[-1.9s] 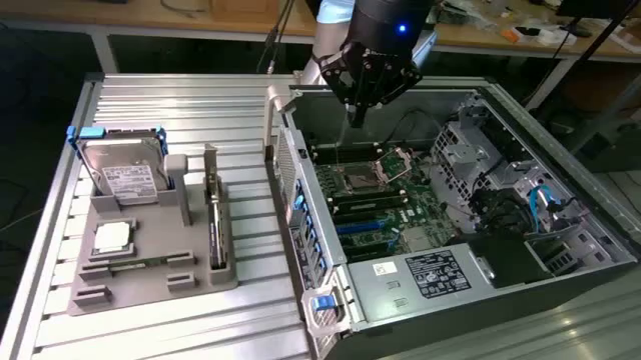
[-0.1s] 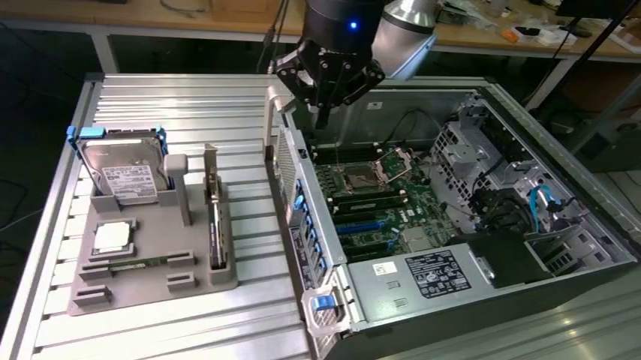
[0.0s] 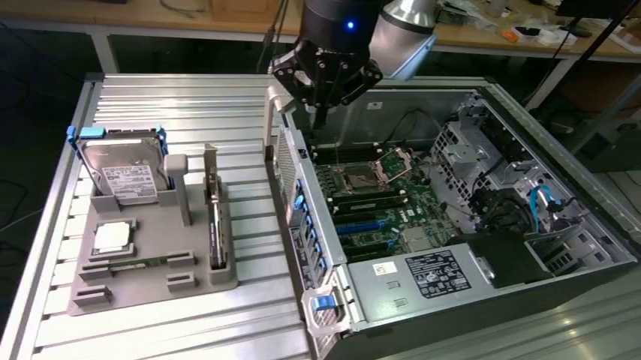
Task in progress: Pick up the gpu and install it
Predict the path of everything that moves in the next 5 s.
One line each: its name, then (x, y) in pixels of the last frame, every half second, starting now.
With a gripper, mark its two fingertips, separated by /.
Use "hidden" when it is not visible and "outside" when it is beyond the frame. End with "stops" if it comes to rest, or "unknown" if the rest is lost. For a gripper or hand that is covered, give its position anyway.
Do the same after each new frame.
gripper: (316, 124)/(316, 124) (303, 124)/(302, 124) (287, 125)/(286, 125) (276, 125)/(275, 125) (261, 126)/(261, 126) (248, 126)/(248, 126) (233, 127)/(233, 127) (217, 128)/(216, 128) (201, 128)/(201, 128) stops

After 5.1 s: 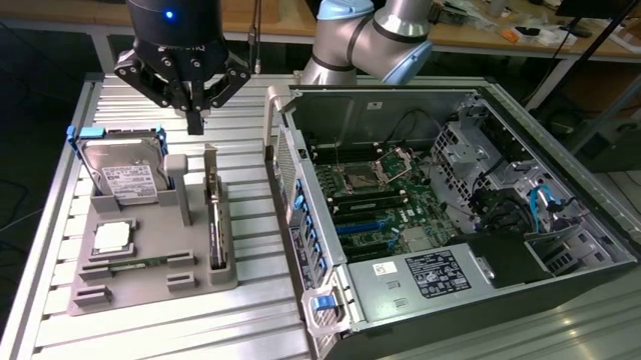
gripper: (197, 129)/(196, 129) (197, 129)/(196, 129) (210, 129)/(182, 129) (210, 131)/(176, 133) (210, 138)/(176, 141) (210, 146)/(177, 149) (211, 153)/(178, 156) (212, 159)/(179, 163) (212, 166)/(180, 170) (213, 173)/(181, 177) (213, 180)/(182, 184)

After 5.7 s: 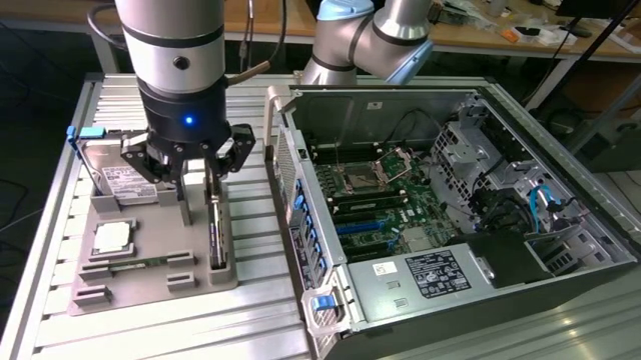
gripper: (214, 189)/(183, 194) (219, 196)/(188, 201) (223, 201)/(193, 207) (226, 205)/(196, 210) (227, 210)/(198, 213) (228, 213)/(199, 216) (229, 217)/(201, 219) (229, 220)/(201, 221) stops

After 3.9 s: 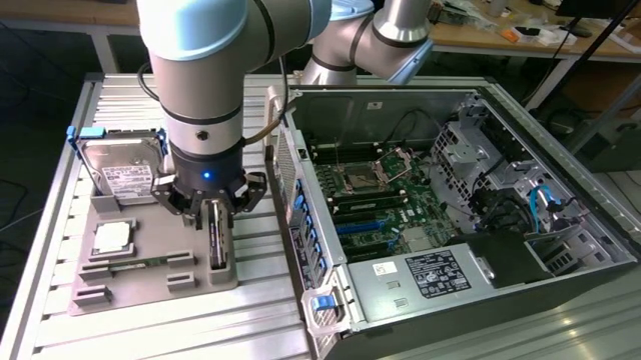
graphics card: (215, 220) (215, 220) (215, 220) (215, 220) (215, 220) (215, 220) (215, 219) (214, 215) (213, 210) (213, 206) (212, 202)
gripper: (230, 222)/(202, 224) (230, 222)/(202, 224) (230, 222)/(202, 224) (229, 222)/(202, 224) (222, 223)/(210, 224) (222, 223)/(210, 224) (222, 223)/(210, 224) (221, 218)/(209, 218) (221, 211)/(208, 211) (221, 206)/(207, 207) (221, 204)/(207, 205)

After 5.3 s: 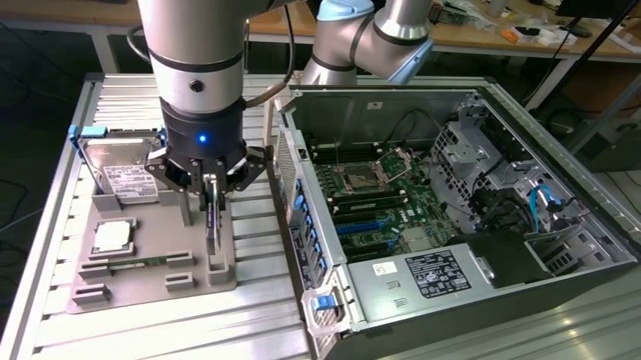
graphics card: (212, 201) (212, 198) (211, 192) (209, 184) (208, 172) (207, 159) (205, 142) (203, 129) (201, 119) (199, 107) (205, 99)
gripper: (220, 204)/(207, 204) (220, 201)/(206, 202) (220, 196)/(205, 197) (219, 185)/(204, 186) (218, 174)/(202, 174) (217, 162)/(200, 163) (216, 148)/(198, 148) (213, 123)/(194, 123) (213, 112)/(192, 112) (212, 99)/(190, 98) (212, 95)/(190, 94)

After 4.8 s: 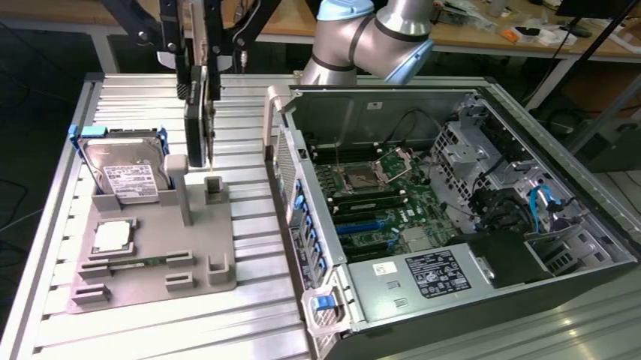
graphics card: (198, 99) (215, 99) (232, 98) (251, 99) (272, 101) (293, 102) (314, 104) (332, 105) (349, 105) (370, 105) (390, 104)
gripper: (211, 95)/(189, 94) (221, 95)/(199, 94) (243, 96)/(223, 95) (262, 96)/(242, 96) (286, 97)/(267, 97) (308, 99)/(290, 98) (325, 99)/(308, 99) (343, 98)/(326, 98) (358, 95)/(341, 95) (379, 95)/(364, 95) (399, 95)/(384, 95)

